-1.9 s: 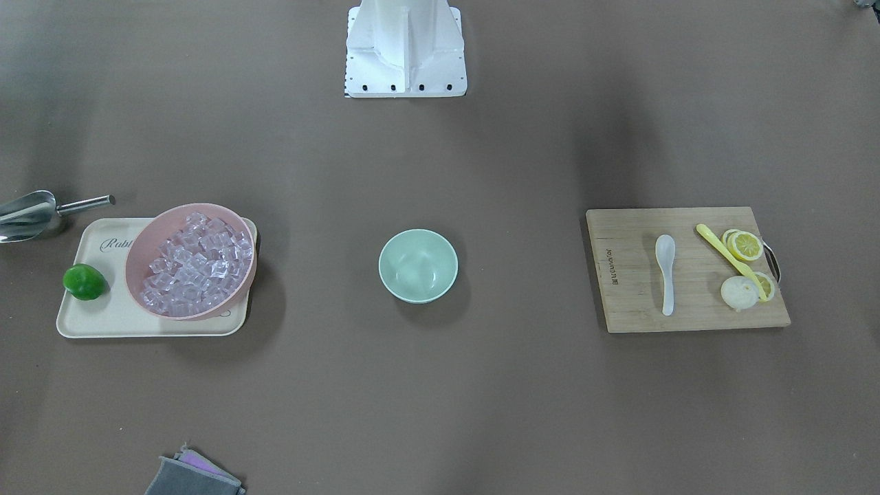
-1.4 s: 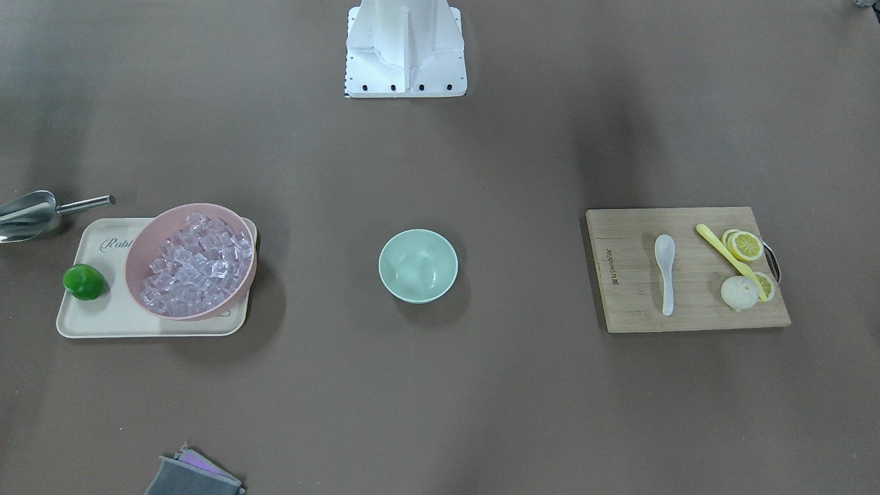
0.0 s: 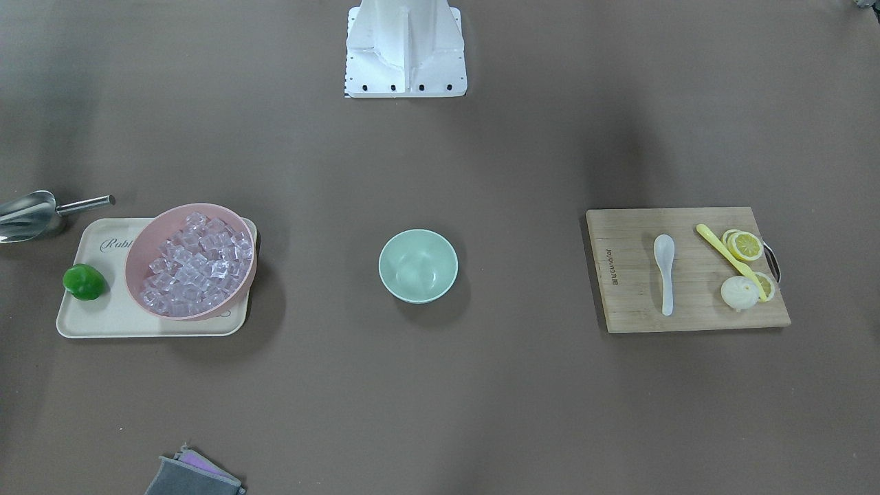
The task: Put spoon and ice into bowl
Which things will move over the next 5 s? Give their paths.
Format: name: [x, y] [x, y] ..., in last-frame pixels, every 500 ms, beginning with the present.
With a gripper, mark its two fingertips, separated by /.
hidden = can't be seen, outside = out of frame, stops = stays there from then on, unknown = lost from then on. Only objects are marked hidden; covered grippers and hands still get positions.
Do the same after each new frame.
white spoon: [665, 271] [665, 271] [665, 271] [665, 271] [665, 271] [665, 271] [665, 271] [665, 271] [666, 271] [652, 269] [577, 260]
robot's left gripper: outside outside [855, 262]/[795, 240] [777, 279]/[721, 267] [722, 297]/[678, 288] [691, 297]/[659, 290] [681, 296]/[658, 291] [681, 295]/[661, 291] [678, 294]/[661, 291] [669, 293]/[660, 291] [629, 286]/[620, 284]
robot's right gripper: outside outside outside [84, 236]/[22, 238] [123, 241]/[63, 241] [128, 241]/[68, 242] stops

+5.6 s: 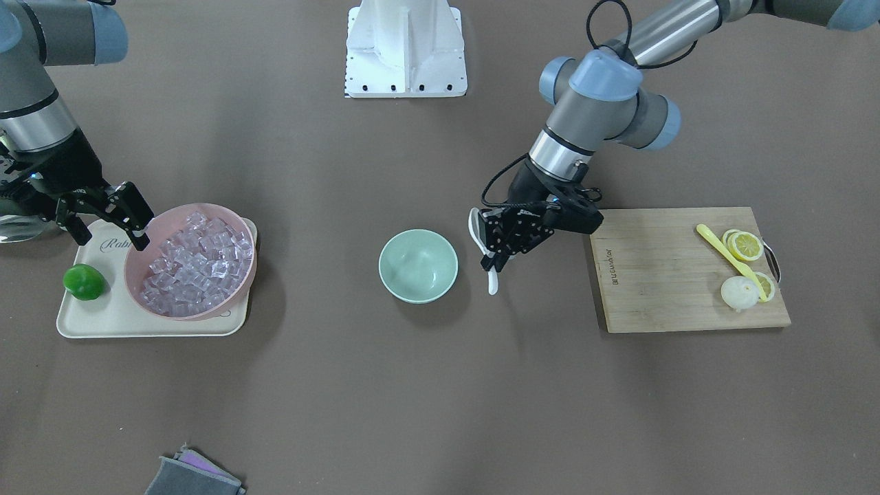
white spoon: [483, 247] [436, 255] [429, 269] [425, 283] stops
robot's left gripper: [493, 270]/[485, 269] [447, 274]/[439, 273] [435, 281]/[426, 281] [453, 270]/[409, 265] [518, 274]/[471, 265] [554, 278]/[507, 267] [558, 278]/[512, 268] stops
robot's right gripper: [144, 247]/[90, 242] [167, 253]/[119, 245] [180, 252]/[130, 243] [196, 249]/[145, 241] [217, 240]/[163, 237] [214, 235]/[161, 240] [225, 218]/[181, 225] [214, 220]/[174, 224] stops

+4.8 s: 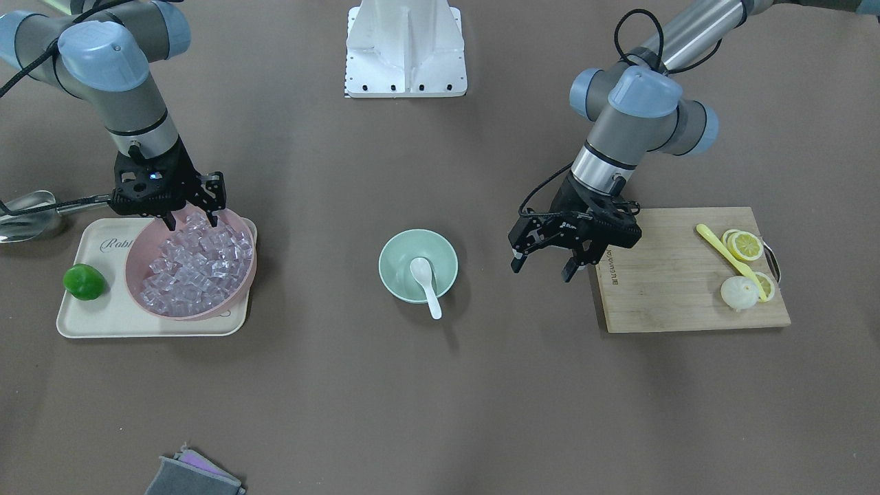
clear ice cube: [197, 221] [198, 220] [199, 218] [201, 218] [205, 221] [236, 224] [286, 228] [336, 232] [382, 246] [417, 263] [421, 267]
robot's left gripper: [562, 280]/[515, 271] [561, 280]/[515, 271] [561, 279]/[515, 271] [563, 279]/[516, 270] [563, 279]/[517, 270] [574, 281]/[527, 270] [652, 292]/[600, 280] [780, 301]/[721, 285] [873, 304]/[809, 287] [878, 298]/[815, 281] outside/[827, 269]
robot's right gripper: [214, 224]/[176, 227] [217, 221]/[180, 225] [219, 222]/[186, 225] [214, 223]/[195, 225] [218, 223]/[198, 225] [234, 230]/[213, 231] [288, 232]/[268, 231] [347, 240]/[328, 239] [393, 246]/[375, 243] [425, 257]/[397, 252] [435, 261]/[386, 252]

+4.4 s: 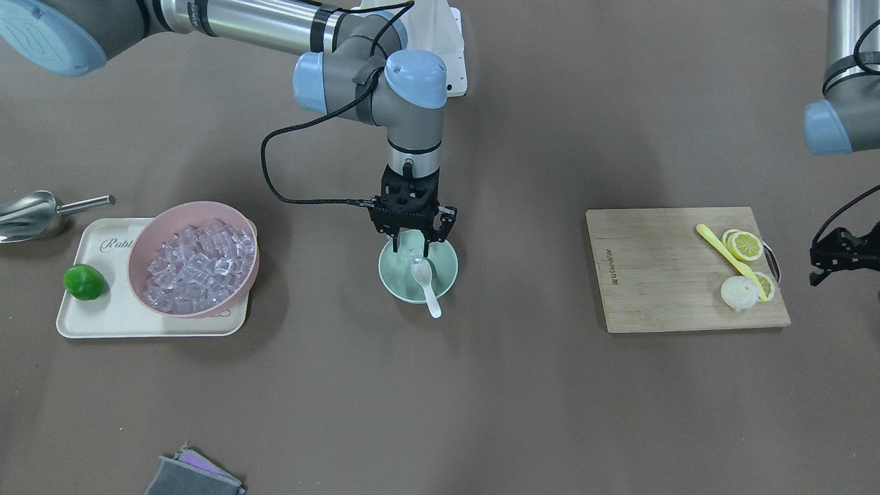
robot's left gripper: [879, 299]/[815, 282] outside/[821, 274] outside/[852, 227] outside outside outside outside outside outside stops
robot's right gripper: [420, 254]/[399, 251] [437, 258]/[389, 250] [403, 284]/[351, 277] [321, 307]/[264, 304] [196, 323]/[129, 328] outside outside outside outside outside outside

